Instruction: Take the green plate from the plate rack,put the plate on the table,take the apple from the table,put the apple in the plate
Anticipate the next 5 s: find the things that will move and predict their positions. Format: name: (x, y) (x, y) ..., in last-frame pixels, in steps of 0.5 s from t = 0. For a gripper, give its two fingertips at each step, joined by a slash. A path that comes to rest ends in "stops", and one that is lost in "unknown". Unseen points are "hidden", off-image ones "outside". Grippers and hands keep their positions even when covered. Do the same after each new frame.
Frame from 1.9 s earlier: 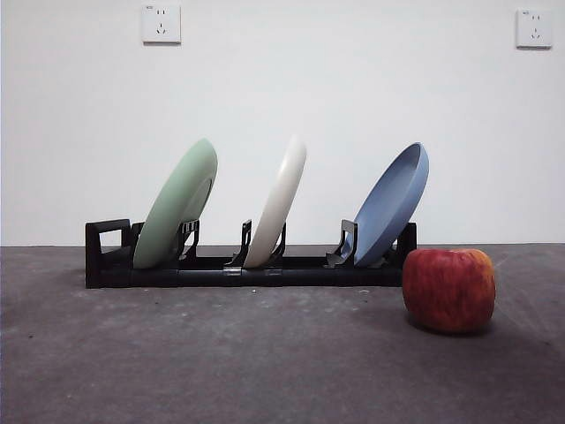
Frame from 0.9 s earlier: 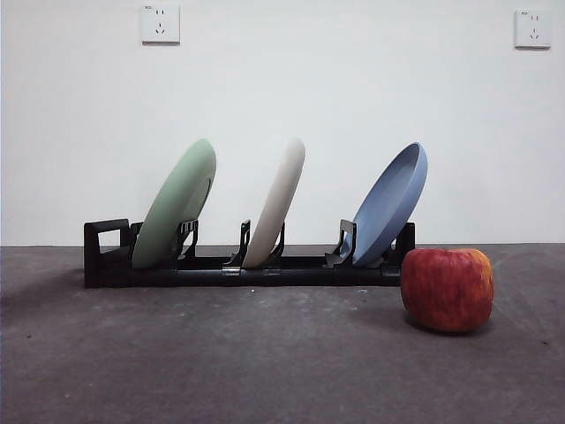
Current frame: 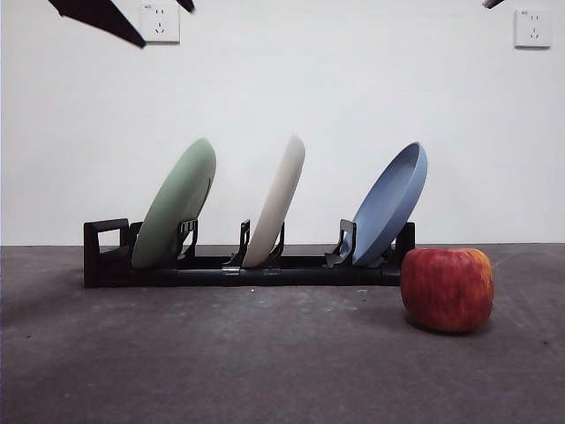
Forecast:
green plate: (175, 203) (175, 203) (177, 201) (179, 185) (174, 101) hidden hidden (135, 135) (224, 295) (225, 312) (225, 312)
left gripper: (144, 46)/(192, 11) (176, 130)/(229, 115) (193, 142)/(223, 135) (210, 134)/(215, 134) (213, 59)/(218, 60) outside outside (202, 105)/(209, 106) (291, 297)/(299, 305) (286, 313)/(300, 326) (269, 247)/(310, 268)
right gripper: (484, 4)/(489, 8) (488, 7)/(494, 11) (492, 9)/(498, 13) (493, 10)/(500, 13) (492, 9)/(498, 13) (488, 8)/(494, 11) (488, 7)/(494, 10) (489, 7)/(495, 10) (491, 8)/(497, 11) (491, 8)/(497, 11) (500, 10)/(506, 13)

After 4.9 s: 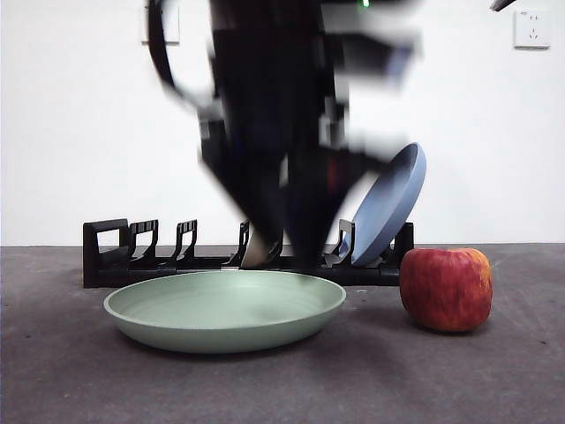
red apple: (447, 290) (447, 290) (447, 290) (447, 290) (447, 290) (417, 219) (302, 145) (230, 180) (228, 265) (228, 269) (229, 278)
right gripper: (491, 8)/(497, 11) (533, 17)/(543, 20) (511, 46)/(563, 50) (432, 170)/(532, 190) (401, 250)/(497, 258) (378, 210)/(462, 211) (266, 129)/(344, 145) (193, 166)/(272, 181) (191, 260)/(269, 257) (192, 264)/(270, 260) (191, 270)/(274, 265)

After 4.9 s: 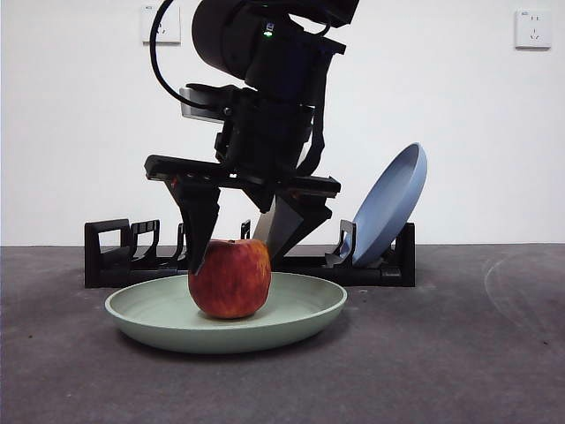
right gripper: (193, 273)/(271, 267) (207, 172)/(303, 180) (245, 4)/(342, 35) outside outside outside outside outside outside outside outside

